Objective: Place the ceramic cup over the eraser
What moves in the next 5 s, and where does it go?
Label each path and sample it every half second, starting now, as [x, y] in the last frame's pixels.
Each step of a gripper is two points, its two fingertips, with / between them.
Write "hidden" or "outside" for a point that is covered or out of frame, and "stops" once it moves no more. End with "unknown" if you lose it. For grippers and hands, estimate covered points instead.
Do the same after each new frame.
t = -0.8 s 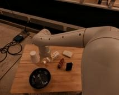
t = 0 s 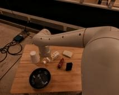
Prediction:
white ceramic cup: [35, 57] [35, 57] [35, 57] [35, 57] [35, 57] [35, 57] [35, 57] [35, 57] [35, 57] [35, 57] [38, 55]
robot's right gripper: [42, 62]/[53, 61] [42, 62]/[53, 61] [42, 62]/[53, 61] [41, 62]/[52, 60] [34, 62]/[45, 58] [32, 60]/[42, 55] [30, 58]/[39, 53] [30, 58]/[39, 53] [30, 58]/[37, 54] [34, 56]/[35, 55] [36, 53]/[36, 52]

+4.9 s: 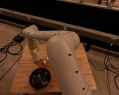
white ceramic cup: [36, 55] [44, 54] [52, 54] [60, 55] [65, 59] [68, 62] [69, 64] [70, 66] [70, 67] stops
robot's right gripper: [35, 53]/[36, 53] [43, 50]/[43, 50] [52, 49]/[53, 49] [59, 52]/[60, 52] [66, 57]/[67, 56] [68, 58]/[69, 58] [70, 61]/[71, 61] [71, 63]/[71, 63] [69, 65]/[72, 65] [65, 65]/[75, 64] [65, 65]/[75, 64]

